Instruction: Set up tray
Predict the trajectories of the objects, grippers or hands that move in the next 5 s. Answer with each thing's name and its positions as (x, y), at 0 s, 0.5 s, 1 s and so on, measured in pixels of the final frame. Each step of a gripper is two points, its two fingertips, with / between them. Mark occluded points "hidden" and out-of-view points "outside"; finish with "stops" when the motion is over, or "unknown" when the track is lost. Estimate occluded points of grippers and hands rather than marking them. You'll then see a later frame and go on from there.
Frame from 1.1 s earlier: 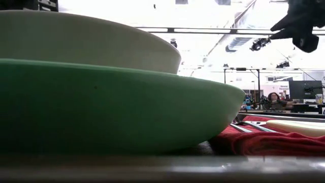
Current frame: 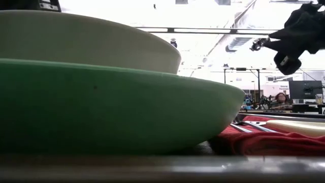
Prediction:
robot's left gripper: outside outside (49, 9)/(42, 8) (52, 21)/(45, 20) stops

